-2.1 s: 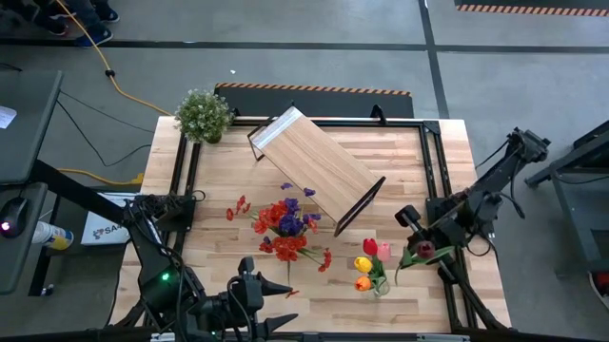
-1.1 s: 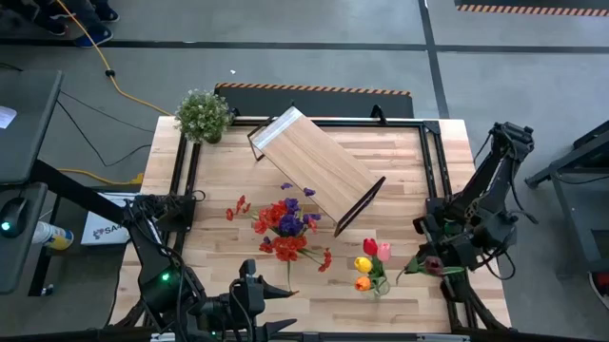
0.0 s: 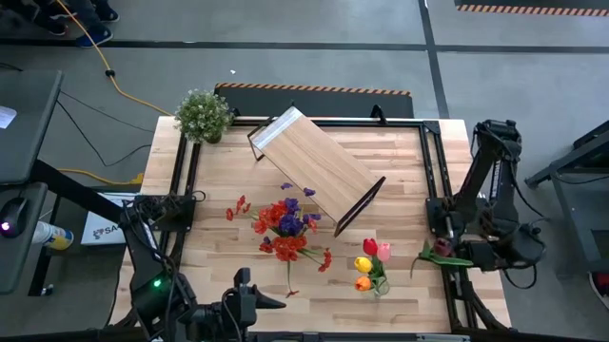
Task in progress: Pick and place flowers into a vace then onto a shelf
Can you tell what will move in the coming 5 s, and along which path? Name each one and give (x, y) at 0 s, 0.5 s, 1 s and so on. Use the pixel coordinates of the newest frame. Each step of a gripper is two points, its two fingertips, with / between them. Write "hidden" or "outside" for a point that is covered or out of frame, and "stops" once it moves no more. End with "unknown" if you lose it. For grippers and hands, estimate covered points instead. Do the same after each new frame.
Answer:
dark purple tulip: (438, 254) (432, 250) (433, 255) (436, 272) (418, 272) (408, 272) (399, 269) (402, 267) (403, 268) (404, 270) (392, 270)
robot's right gripper: (417, 258)/(417, 258) (412, 254)/(412, 254) (410, 263)/(410, 263) (410, 279)/(410, 279) (394, 274)/(394, 274) (389, 271)/(389, 271) (383, 269)/(383, 269) (389, 270)/(389, 269) (391, 272)/(391, 271) (390, 274)/(390, 273) (390, 281)/(390, 271)

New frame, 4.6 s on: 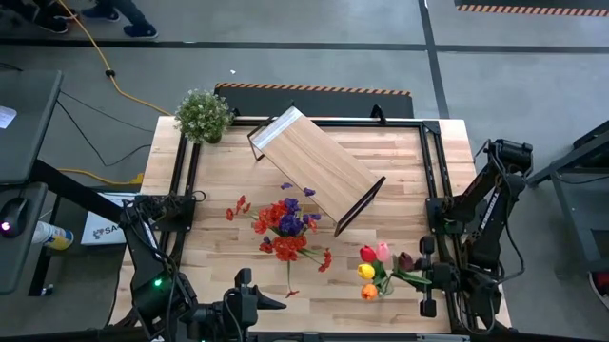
dark purple tulip: (404, 270) (390, 270) (383, 270) stops
robot's right gripper: (390, 275)/(390, 272) (390, 283)/(389, 272) (394, 289)/(393, 275) (390, 289)/(389, 275) (388, 285)/(388, 276) (385, 283)/(385, 279) (385, 282)/(385, 281) (386, 284)/(385, 282) (386, 288)/(385, 280) (389, 294)/(386, 279) (398, 298)/(392, 282)

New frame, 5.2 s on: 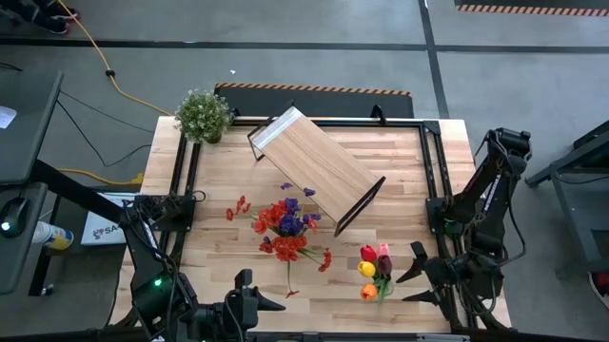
robot's left gripper: (285, 310)/(287, 340) (273, 330)/outside (271, 329)/outside (278, 335)/outside (278, 299)/(287, 317) (266, 282)/(277, 298) (243, 276)/(255, 289) (241, 268)/(252, 281) (241, 268)/(252, 281) (240, 263)/(253, 273) (241, 261)/(255, 272)
robot's right gripper: (401, 301)/(395, 285) (424, 312)/(413, 298) (441, 309)/(424, 295) (454, 300)/(434, 285) (453, 297)/(434, 281) (464, 290)/(444, 274) (455, 281)/(437, 264) (448, 275)/(431, 258) stops

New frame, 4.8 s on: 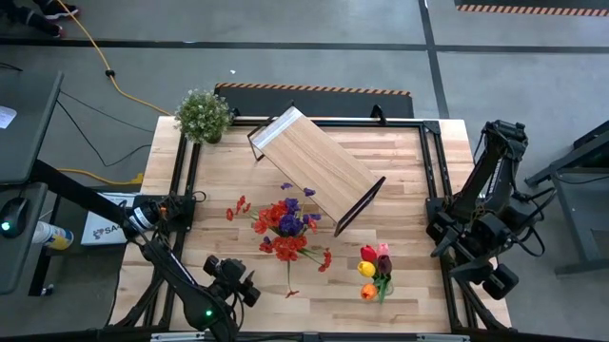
robot's left gripper: (241, 262)/(254, 272) (242, 265)/(256, 275) (247, 265)/(262, 276) (246, 262)/(265, 276) (250, 255)/(271, 267) (245, 260)/(266, 271) (263, 254)/(280, 273) (270, 239)/(288, 257) (276, 238)/(294, 256) (273, 235)/(291, 252) (275, 228)/(294, 243)

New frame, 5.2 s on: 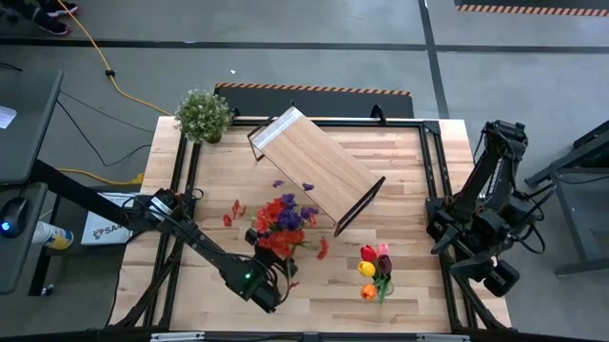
glass vase with red and purple flowers: (284, 227) (284, 226) (285, 225) (284, 226) (283, 227) (284, 226) (287, 222) (291, 219) (278, 185) (270, 131) (272, 98)
robot's left gripper: (279, 226)/(298, 242) (281, 227)/(299, 243) (280, 230)/(298, 247) (281, 228)/(299, 245) (283, 227)/(301, 244) (287, 231)/(299, 241) (287, 231)/(298, 240) (291, 227)/(303, 237) (286, 198)/(300, 209) (278, 142)/(294, 149) (267, 104)/(284, 105)

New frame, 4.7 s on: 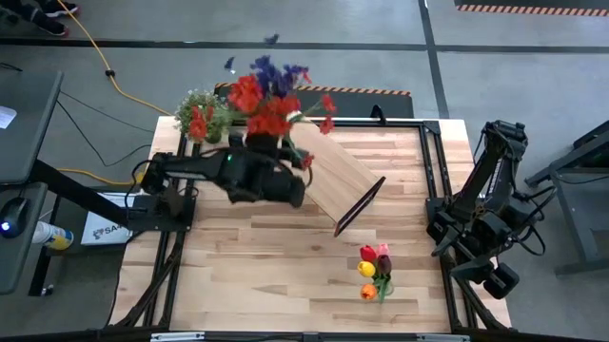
glass vase with red and purple flowers: (269, 106) (274, 92) (278, 78) (281, 88) (284, 99) stops
robot's left gripper: (273, 125)/(290, 129) (267, 97)/(283, 97) (275, 97)/(291, 97) (281, 110)/(296, 109) (277, 119)/(291, 118) (275, 121)/(291, 119) (276, 125)/(291, 123) (277, 128)/(293, 127) (278, 131)/(295, 131) (279, 136)/(298, 136) (285, 146)/(304, 148)
robot's right gripper: (450, 272)/(433, 255) (453, 265)/(436, 249) (457, 257)/(440, 240) (457, 258)/(440, 242) (457, 259)/(439, 243) (456, 259)/(439, 243) (456, 259)/(439, 243) (456, 259)/(439, 243) (460, 261)/(442, 245) stops

